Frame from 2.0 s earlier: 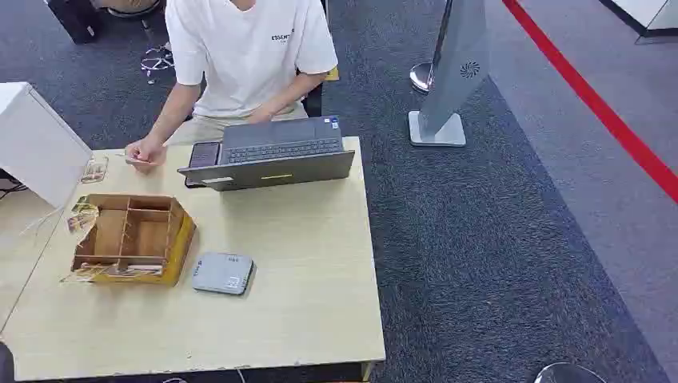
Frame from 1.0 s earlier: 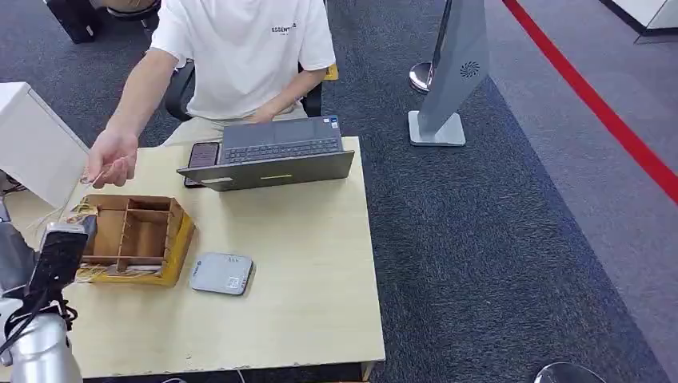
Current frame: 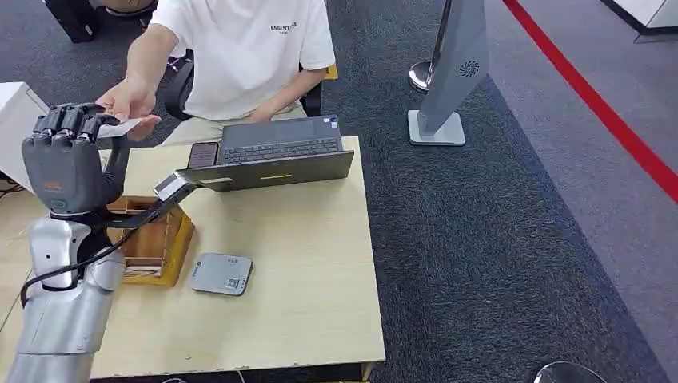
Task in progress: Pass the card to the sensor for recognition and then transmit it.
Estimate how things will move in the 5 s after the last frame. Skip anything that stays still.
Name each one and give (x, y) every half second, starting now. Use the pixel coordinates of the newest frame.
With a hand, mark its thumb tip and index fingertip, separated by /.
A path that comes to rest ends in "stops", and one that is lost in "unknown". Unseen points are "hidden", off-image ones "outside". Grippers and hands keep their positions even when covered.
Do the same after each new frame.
white card: (117, 128) (128, 127) (154, 139) (168, 173) (181, 208) (192, 237) (195, 250) (197, 256) (205, 259) (205, 259) (193, 219)
robot hand: (121, 135)/(108, 117) (132, 135)/(125, 121) (158, 146)/(152, 135) (172, 179)/(168, 168) (187, 213)/(183, 201) (198, 241)/(195, 230) (199, 252)/(195, 242) (201, 257)/(198, 246) (208, 262)/(205, 252) (208, 262)/(205, 250) (194, 231)/(191, 217)
human hand on the left: (120, 119)/(106, 121) (126, 116)/(113, 122) (138, 126)/(126, 129) (151, 136)/(142, 141) (164, 146)/(157, 152) (174, 153)/(170, 161) (175, 153)/(173, 162) (175, 152)/(173, 161) (175, 153)/(174, 162) (174, 154)/(175, 163) (168, 154)/(169, 162)

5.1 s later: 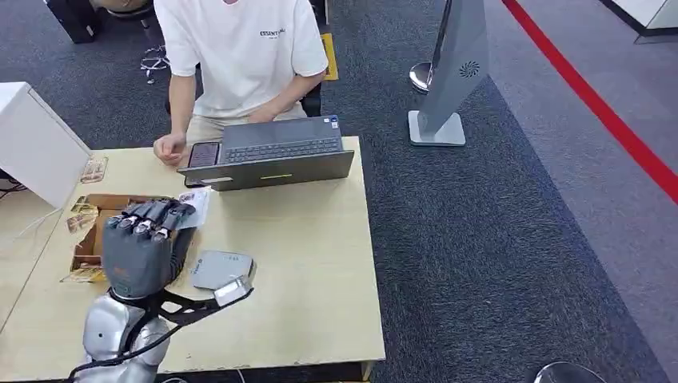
white card: (190, 208) (135, 167) (80, 126) (127, 152) (145, 166) (144, 172) stops
robot hand: (191, 223)/(188, 208) (133, 179)/(130, 164) (76, 134)/(72, 120) (103, 152)/(95, 107) (134, 221)/(116, 167) (159, 307)/(134, 257) (147, 329)/(140, 273) (144, 322)/(138, 270) (142, 313)/(136, 261) (140, 303)/(134, 251) (137, 299)/(132, 247)
human hand on the left: (166, 154)/(167, 162) (120, 135)/(124, 145) (73, 115)/(80, 128) (122, 146)/(117, 154) (150, 155)/(145, 164) (165, 151)/(167, 162) (175, 152)/(179, 162) (174, 152)/(177, 162) (175, 152)/(179, 162) stops

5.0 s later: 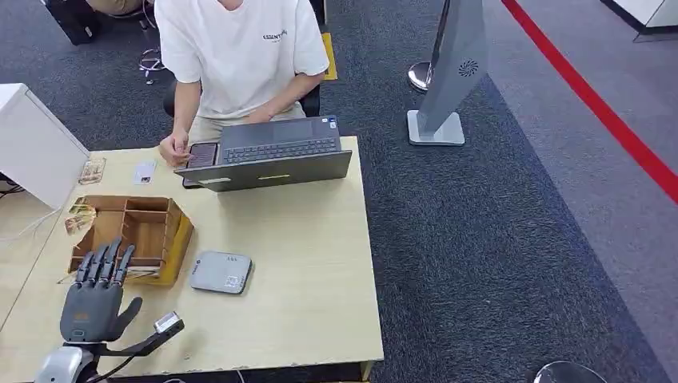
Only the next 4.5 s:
thin tan patterned card: (119, 271) (120, 272) (121, 274) (120, 276) (126, 274) (130, 247) (101, 177) (76, 115) (88, 114) (162, 124)
robot hand: (138, 299)/(132, 246) (134, 292)/(130, 259) (129, 285)/(128, 272) (130, 284)/(128, 272) (137, 283)/(135, 271) (140, 257)/(137, 245) (111, 186)/(107, 173) (85, 123)/(80, 109) (88, 123)/(81, 102) (123, 143)/(100, 79)
human hand on the left: (179, 151)/(183, 160) (177, 152)/(181, 161) (175, 152)/(179, 162) (175, 152)/(179, 162) (174, 152)/(178, 162) (163, 144)/(168, 156) (123, 118)/(134, 139) (87, 96)/(103, 123) (92, 106)/(99, 116) (162, 119)/(156, 126)

